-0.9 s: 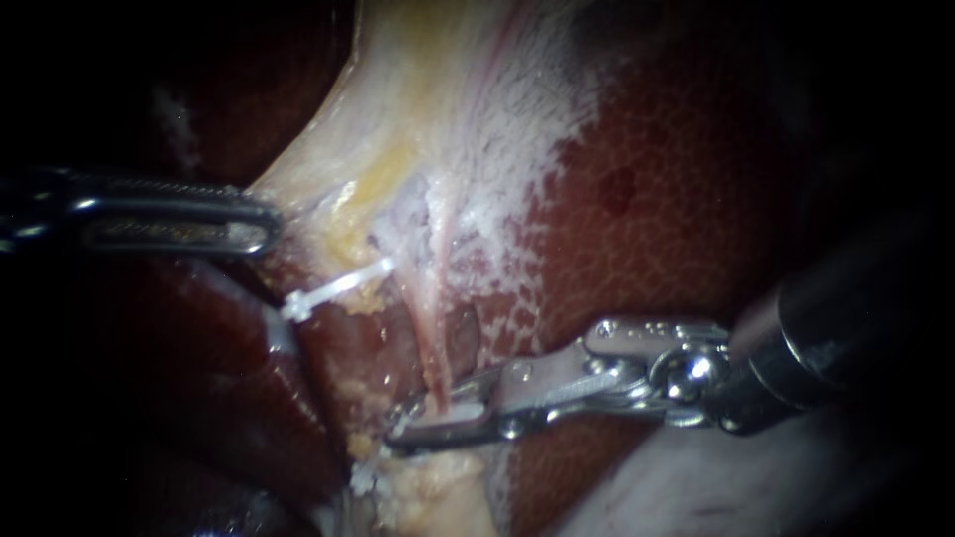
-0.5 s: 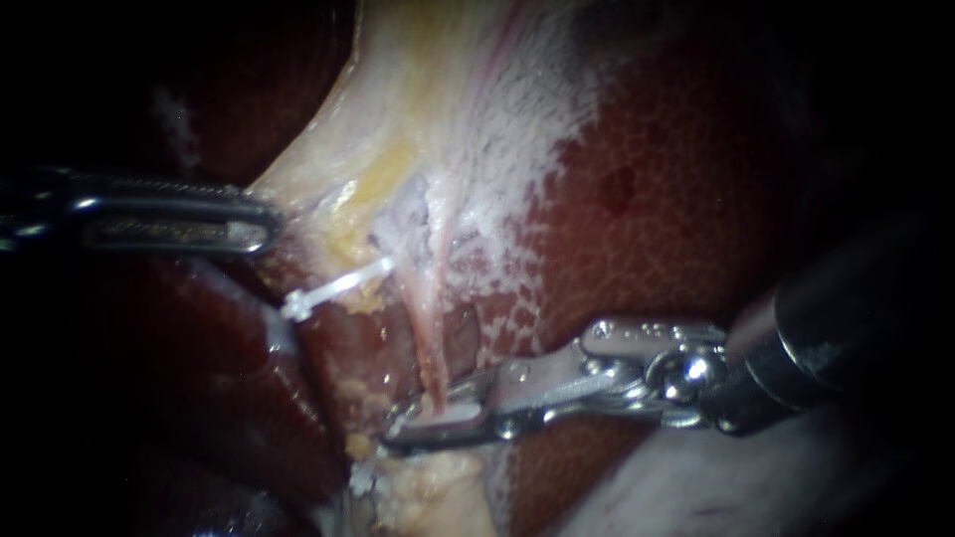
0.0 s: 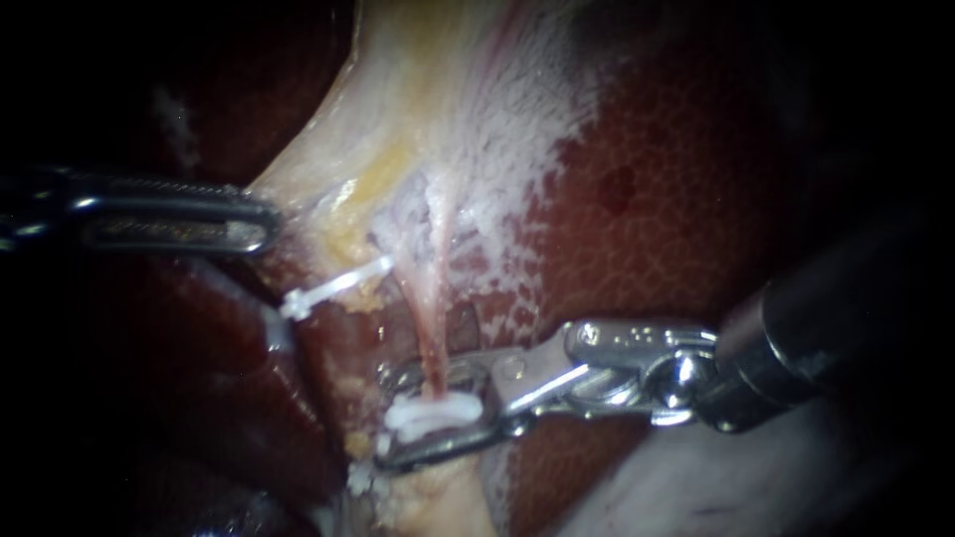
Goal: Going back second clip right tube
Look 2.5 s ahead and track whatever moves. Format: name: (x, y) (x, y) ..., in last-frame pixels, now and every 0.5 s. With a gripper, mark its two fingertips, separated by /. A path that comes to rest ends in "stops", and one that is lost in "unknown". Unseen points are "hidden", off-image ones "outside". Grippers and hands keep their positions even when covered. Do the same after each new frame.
pale gallbladder with tube: (400, 158) (398, 158) (397, 157) (398, 157) (410, 159) (422, 161)
thin white clip: (337, 288) (335, 286) (333, 285) (336, 285) (362, 292) (388, 298)
curved white clip: (434, 407) (437, 403) (440, 400) (443, 396) (452, 394) (461, 392)
left gripper: (273, 212)/(278, 230) (271, 211)/(275, 229) (269, 210)/(273, 228) (275, 212)/(278, 230) (316, 227)/(312, 245) (357, 242)/(346, 261)
right gripper: (382, 374)/(378, 465) (437, 338)/(435, 436) (493, 302)/(493, 407) (539, 273)/(541, 384) (551, 275)/(555, 386) (563, 277)/(569, 388)

